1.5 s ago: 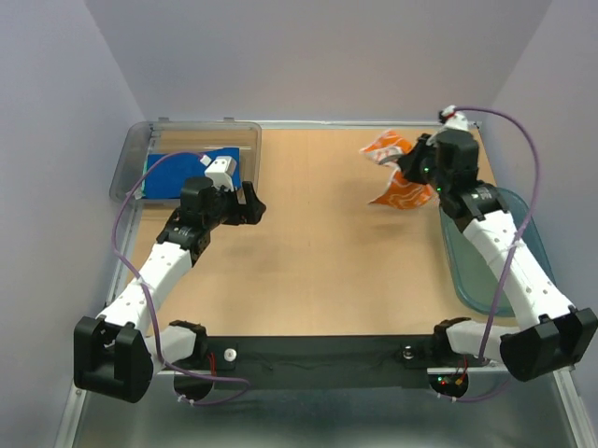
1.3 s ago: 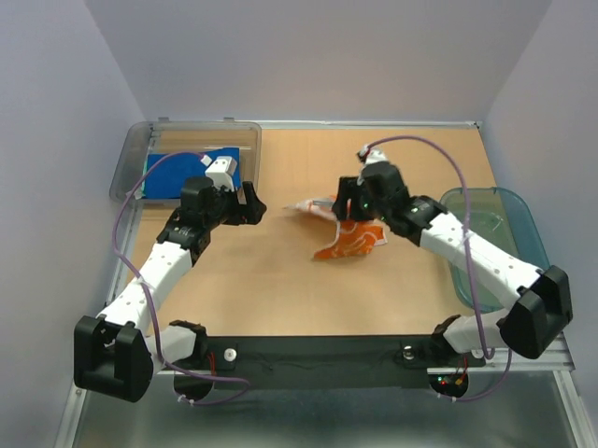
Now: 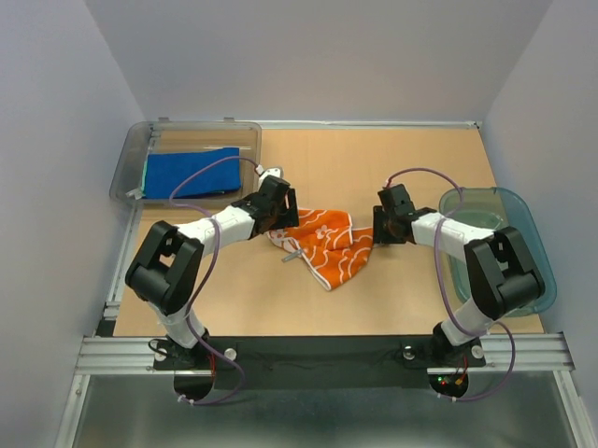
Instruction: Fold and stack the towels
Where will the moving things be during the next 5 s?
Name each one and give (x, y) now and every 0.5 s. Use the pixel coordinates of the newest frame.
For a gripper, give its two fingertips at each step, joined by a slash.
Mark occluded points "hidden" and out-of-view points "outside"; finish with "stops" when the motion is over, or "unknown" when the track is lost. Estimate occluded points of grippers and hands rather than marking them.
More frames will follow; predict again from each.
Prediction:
orange and white patterned towel: (325, 245) (330, 253) (335, 261) (337, 264) (334, 264) (332, 264) (332, 264) (332, 264) (332, 264) (332, 245) (332, 214)
robot's left gripper: (273, 222)/(295, 220) (279, 218)/(302, 218) (292, 239)/(314, 242) (288, 258)/(310, 262) (266, 253)/(291, 254) (251, 247)/(276, 245) (251, 248)/(275, 247) (252, 246)/(273, 244) (262, 241)/(269, 240) (268, 239)/(268, 239) (286, 166)/(286, 166)
robot's right gripper: (377, 239)/(388, 239) (380, 274)/(391, 274) (355, 229)/(372, 229) (341, 231)/(357, 229) (339, 225)/(351, 219) (328, 225)/(339, 218) (329, 224)/(334, 219) (331, 221)/(331, 221) (331, 222)/(331, 222) (337, 222)/(337, 222) (357, 165)/(357, 165)

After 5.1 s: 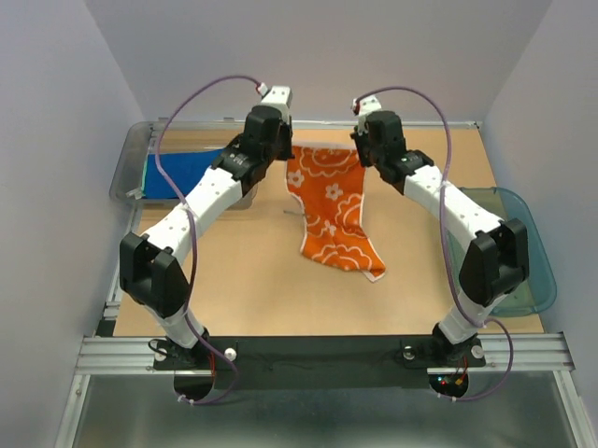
orange and white patterned towel: (332, 207) (329, 210) (325, 213) (322, 217) (324, 218) (325, 220) (326, 222) (327, 225) stops
robot's left gripper: (289, 142)/(289, 142) (301, 105)/(301, 105) (281, 120)/(281, 120) (286, 123)/(286, 123) (293, 129)/(293, 129) (291, 141)/(291, 141) (287, 182)/(287, 182) (283, 192)/(283, 192) (284, 223)/(284, 223) (286, 234)/(286, 234) (283, 232)/(287, 232)
robot's right gripper: (364, 148)/(364, 148) (407, 103)/(407, 103) (427, 118)/(427, 118) (378, 126)/(378, 126) (372, 136)/(372, 136) (372, 155)/(372, 155) (370, 191)/(370, 191) (368, 208)/(368, 208) (366, 237)/(366, 237) (367, 244)/(367, 244) (368, 247)/(371, 248)

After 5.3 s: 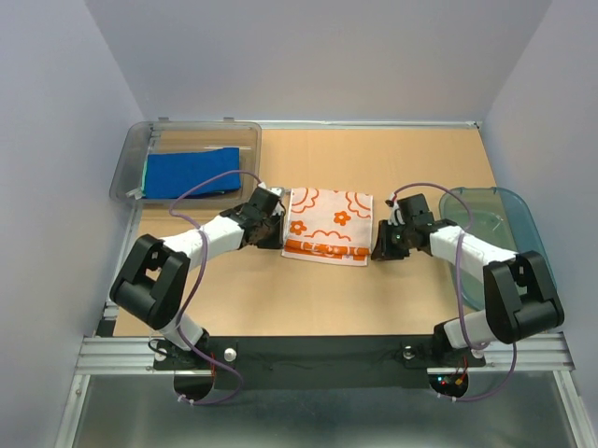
robot's left gripper: (278, 246)/(283, 246) (274, 232)/(294, 232) (289, 230)/(301, 229) (274, 260)/(286, 259) (277, 259)/(289, 256) (282, 259)/(292, 254) (282, 259)/(292, 253) (283, 258)/(288, 256) (282, 249)/(287, 246) (283, 255)/(286, 252) (285, 245)/(286, 245)
robot's right gripper: (370, 258)/(374, 258) (362, 239)/(372, 239) (356, 242)/(363, 243) (359, 262)/(365, 262) (365, 261)/(373, 264) (362, 265)/(367, 268) (363, 265)/(363, 265) (363, 265)/(363, 265) (363, 265)/(363, 265) (363, 267)/(363, 267) (363, 260)/(363, 260)

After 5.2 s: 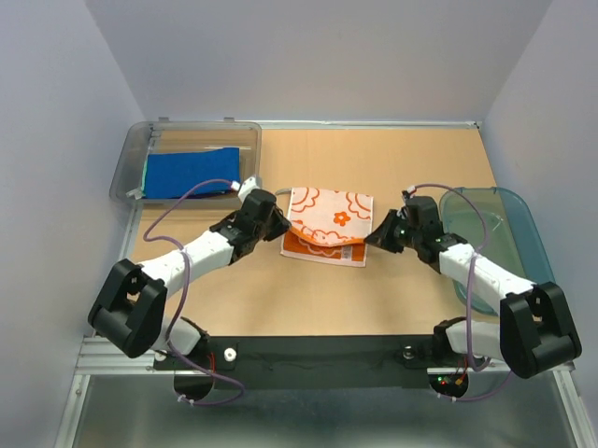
orange and white patterned towel: (328, 227) (328, 207) (329, 202) (327, 219) (327, 224) (327, 230) (329, 237) (329, 237) (326, 240) stops
robot's left gripper: (287, 223)/(288, 222) (291, 144)/(292, 143) (299, 137)/(300, 136) (288, 189)/(288, 188) (283, 226)/(284, 226) (286, 244)/(287, 244) (287, 262)/(287, 262) (287, 257)/(287, 257) (281, 259)/(282, 258) (277, 266)/(278, 266) (280, 264)/(280, 264)
robot's right gripper: (363, 240)/(363, 240) (372, 163)/(372, 163) (375, 149)/(375, 149) (372, 197)/(372, 197) (370, 231)/(370, 231) (370, 250)/(370, 250) (370, 272)/(370, 272) (371, 266)/(371, 266) (366, 266)/(366, 266) (363, 273)/(363, 273) (359, 277)/(359, 277)

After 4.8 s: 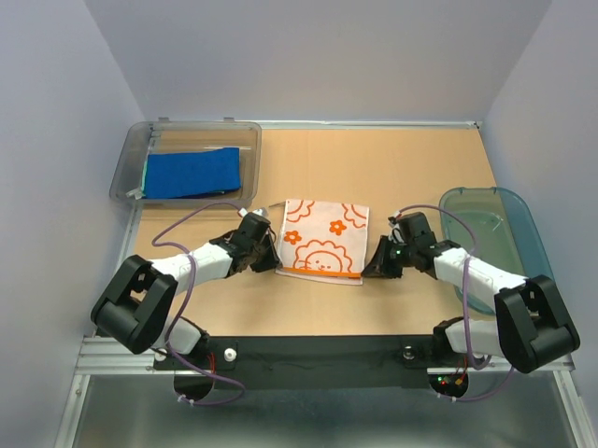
orange and white patterned towel: (323, 242) (324, 243) (323, 244) (322, 245) (321, 247) (320, 249) (317, 254) (313, 259) stops
robot's left gripper: (279, 264)/(280, 264) (280, 264)/(280, 264) (279, 256)/(280, 256) (272, 267)/(273, 267) (274, 271)/(275, 270) (272, 261)/(273, 261) (267, 279)/(268, 279) (260, 280)/(266, 279) (260, 264)/(276, 260) (275, 283)/(283, 280) (284, 262)/(300, 256)
robot's right gripper: (360, 275)/(360, 275) (360, 281)/(360, 281) (361, 276)/(361, 276) (355, 283)/(355, 283) (355, 289)/(355, 289) (353, 271)/(353, 271) (353, 294)/(353, 294) (351, 296)/(358, 298) (346, 272)/(353, 272) (358, 268)/(364, 268) (368, 228)/(375, 229)

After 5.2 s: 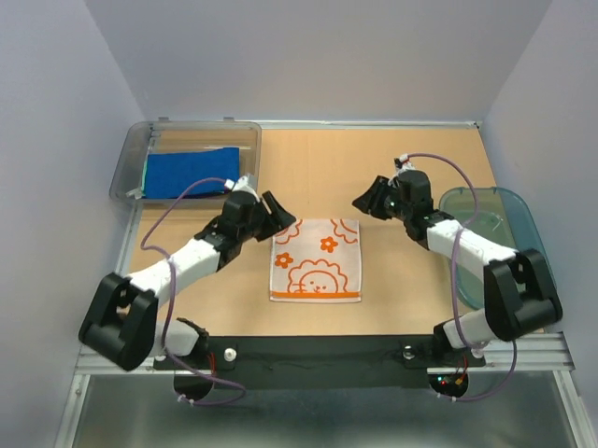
orange and white patterned towel: (316, 260) (315, 261) (317, 261) (320, 259) (320, 259) (321, 259) (325, 255) (329, 251) (331, 247) stops
robot's left gripper: (281, 226)/(295, 219) (296, 215)/(305, 211) (274, 224)/(283, 219) (259, 201)/(283, 195) (254, 188)/(281, 194) (270, 185)/(292, 195) (284, 189)/(300, 203) (289, 205)/(299, 215) (290, 208)/(297, 215) (293, 211)/(294, 211) (293, 212)/(293, 212)
robot's right gripper: (352, 203)/(358, 205) (338, 212)/(343, 215) (352, 222)/(357, 224) (363, 204)/(370, 204) (364, 225)/(371, 223) (363, 228)/(367, 226) (367, 223)/(367, 223) (368, 211)/(368, 211) (368, 209)/(368, 209) stops

